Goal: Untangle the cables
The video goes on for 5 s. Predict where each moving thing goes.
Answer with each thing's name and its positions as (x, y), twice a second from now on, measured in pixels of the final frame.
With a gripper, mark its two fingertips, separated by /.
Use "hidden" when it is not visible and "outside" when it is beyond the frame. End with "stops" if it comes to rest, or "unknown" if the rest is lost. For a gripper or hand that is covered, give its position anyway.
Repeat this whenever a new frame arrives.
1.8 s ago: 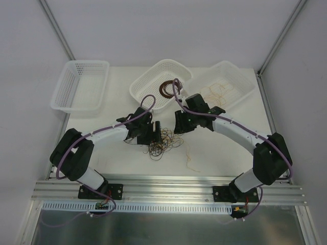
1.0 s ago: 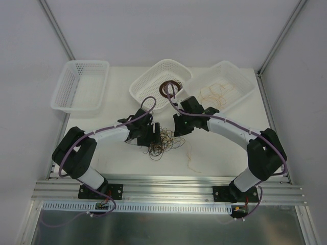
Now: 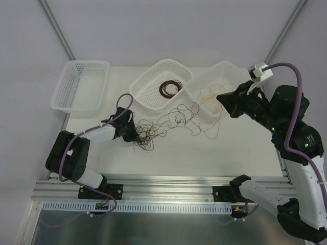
tangle of dark cables: (154, 130) (139, 129) (133, 130) (133, 131) (133, 131) (133, 131) (133, 132) (138, 138) (149, 146) stops
thin orange cable: (206, 117) (213, 112) (207, 114) (203, 114) (209, 106) (214, 100) stops
thin orange cable: (147, 132) (132, 130) (126, 130) (127, 130) (127, 130) (127, 130) (129, 133) (137, 139) (147, 145) stops
thin black cable: (173, 120) (150, 122) (141, 122) (141, 122) (141, 122) (141, 122) (141, 123) (146, 126) (153, 130) stops
robot's left gripper: (139, 139)/(139, 139) (116, 136)/(117, 135) (117, 133)/(128, 127) (120, 137)/(133, 132) (118, 141)/(132, 137) (117, 143)/(131, 137) (115, 135)/(130, 128) (142, 145)/(156, 143) (142, 139)/(157, 141) (135, 131)/(144, 134) (139, 138)/(143, 140)
robot's right gripper: (219, 95)/(219, 95) (234, 96)/(234, 96) (204, 109)/(204, 109) (212, 89)/(212, 89) (230, 61)/(230, 61) (220, 78)/(234, 86) (194, 102)/(210, 104) (184, 129)/(199, 127) (179, 133)/(194, 129) (171, 139)/(185, 134) (162, 145)/(174, 140)

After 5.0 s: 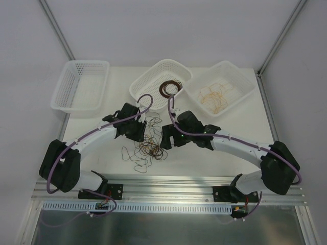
tangle of dark cables: (150, 146) (150, 146) (160, 141) (178, 138) (191, 138) (196, 138) (196, 140) (196, 140) stops
thin orange cable: (148, 145) (147, 144) (144, 132) (128, 112) (114, 104) (114, 107) (132, 122) (132, 131) (125, 137) stops
thin black cable: (154, 130) (153, 130) (154, 127) (161, 126) (175, 131) (179, 131) stops
robot's left gripper: (139, 138)/(143, 140) (141, 135)/(142, 135) (128, 120)/(129, 120) (81, 80)/(82, 80) (47, 71)/(48, 70) (33, 71)/(35, 71) (105, 112)/(106, 112) (109, 129)/(126, 126) (145, 131)/(157, 125) (156, 125)/(157, 124) (134, 110)/(134, 110)
robot's right gripper: (161, 146)/(173, 141) (151, 154)/(163, 149) (169, 149)/(169, 149) (195, 145)/(195, 145) (213, 143)/(213, 143) (218, 144)/(219, 144) (204, 135)/(215, 135) (202, 137)/(217, 136) (202, 137)/(216, 136) (199, 140)/(213, 139) (207, 146)/(209, 146)

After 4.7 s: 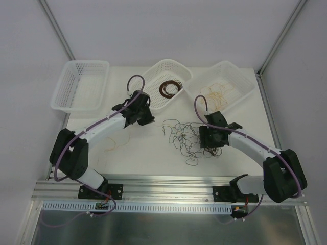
thin orange cable: (123, 139) (123, 135) (124, 130) (131, 133) (139, 139) (140, 138) (145, 124) (171, 93) (202, 73) (218, 84) (221, 91)
robot's left gripper: (153, 120)/(153, 120) (112, 105)/(113, 105) (114, 109)/(114, 109) (131, 119)/(132, 120) (139, 124)/(139, 125) (139, 125)/(140, 125) (137, 127)/(138, 128) (131, 122)/(145, 131) (131, 130)/(146, 136) (132, 133)/(147, 137) (135, 134)/(149, 138)
robot's right gripper: (201, 146)/(211, 146) (211, 147)/(212, 147) (203, 136)/(217, 136) (178, 122)/(189, 117) (146, 124)/(155, 115) (143, 118)/(143, 118) (157, 99)/(157, 99) (182, 71)/(182, 71) (218, 50)/(218, 50) (233, 64)/(233, 64) (236, 79)/(250, 86)

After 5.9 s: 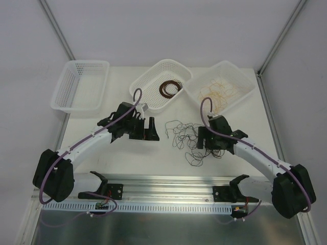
tangle of dark cables: (199, 142) (190, 141) (189, 141) (189, 141) (190, 141) (196, 144) (206, 147) (213, 150) stops
thin black cable: (183, 132) (171, 126) (174, 125) (176, 125) (174, 123) (160, 115) (131, 110) (134, 128) (134, 132) (133, 132) (131, 129)
robot's left gripper: (145, 138)/(159, 139) (143, 140)/(157, 141) (151, 136)/(165, 137) (160, 130)/(166, 134) (162, 130)/(162, 131) (134, 90)/(135, 91) (74, 64)/(76, 64) (77, 100)/(78, 100) (80, 115)/(81, 115) (82, 115)/(83, 115) (81, 106)/(82, 106)
robot's right gripper: (197, 146)/(211, 146) (177, 142)/(187, 139) (191, 139)/(200, 138) (192, 140)/(202, 140) (189, 140)/(198, 141) (197, 143)/(199, 144) (212, 147)/(214, 148) (221, 147)/(225, 148) (213, 134)/(224, 136) (184, 148)/(195, 141) (182, 154)/(192, 147)

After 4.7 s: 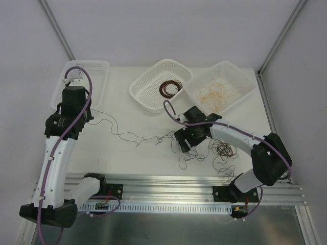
tangle of dark cables: (212, 152) (212, 152) (216, 149) stops
thin black cable: (133, 132) (130, 127) (96, 125) (75, 121) (92, 110) (127, 98) (103, 78) (95, 67) (94, 64) (81, 79) (86, 90)
robot's left gripper: (82, 113)/(83, 113) (80, 101)/(81, 101) (60, 95)/(61, 95) (61, 94)/(62, 94) (76, 79)/(77, 78) (85, 57)/(86, 57) (86, 34)/(87, 34) (67, 7)/(68, 7) (53, 2)/(54, 2) (48, 31)/(49, 30) (58, 69)/(75, 62)
robot's right gripper: (183, 151)/(194, 143) (185, 152)/(192, 148) (211, 137)/(211, 137) (218, 129)/(218, 129) (203, 129)/(218, 130) (200, 128)/(215, 129) (198, 130)/(213, 130) (198, 131)/(212, 131) (198, 132)/(212, 131) stops

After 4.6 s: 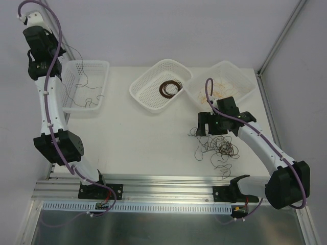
tangle of dark cables: (218, 148) (218, 148) (218, 148) (218, 148) (218, 148) (218, 148) (218, 148) (218, 148) (195, 149) (171, 149) (169, 146)
thin black cable: (82, 86) (87, 91) stops
robot's left gripper: (54, 44)/(55, 43) (61, 72)/(78, 64) (83, 93)/(92, 80) (96, 100)/(98, 93) (97, 97)/(97, 97) (82, 77)/(82, 76) (74, 87)/(83, 75) (93, 96)/(108, 85) (126, 134)/(143, 131) (128, 146)/(144, 144) (134, 153)/(149, 150)
robot's right gripper: (197, 134)/(211, 133) (197, 134)/(212, 133) (198, 138)/(212, 136) (199, 139)/(213, 138) (200, 140)/(215, 138) (201, 140)/(216, 138) (203, 139)/(219, 138) (206, 139)/(222, 139) (204, 149)/(211, 149) (168, 149)/(171, 148) (169, 146)/(177, 143)

